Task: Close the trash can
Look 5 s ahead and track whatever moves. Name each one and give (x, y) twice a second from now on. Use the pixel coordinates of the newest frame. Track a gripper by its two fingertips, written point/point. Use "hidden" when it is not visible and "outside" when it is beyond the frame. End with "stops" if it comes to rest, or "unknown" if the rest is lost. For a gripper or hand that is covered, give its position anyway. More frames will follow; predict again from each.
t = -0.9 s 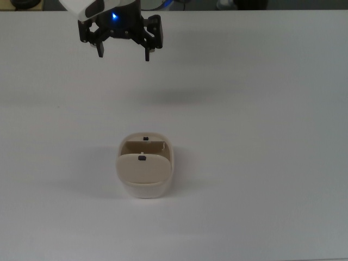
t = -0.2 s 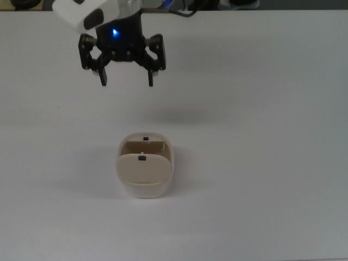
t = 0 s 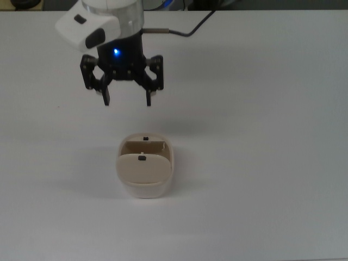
beige trash can lid: (144, 169) (144, 169) (144, 169) (144, 167) (144, 159) stops
gripper: (109, 102)/(148, 103) (118, 136)/(135, 137) (127, 154)/(128, 154) (133, 162)/(133, 162) (140, 153)/(140, 153) (140, 145)/(140, 145) (141, 143)/(141, 143) (141, 143)/(141, 143) (141, 144)/(142, 144) (141, 144)/(142, 144) (135, 131)/(145, 131)

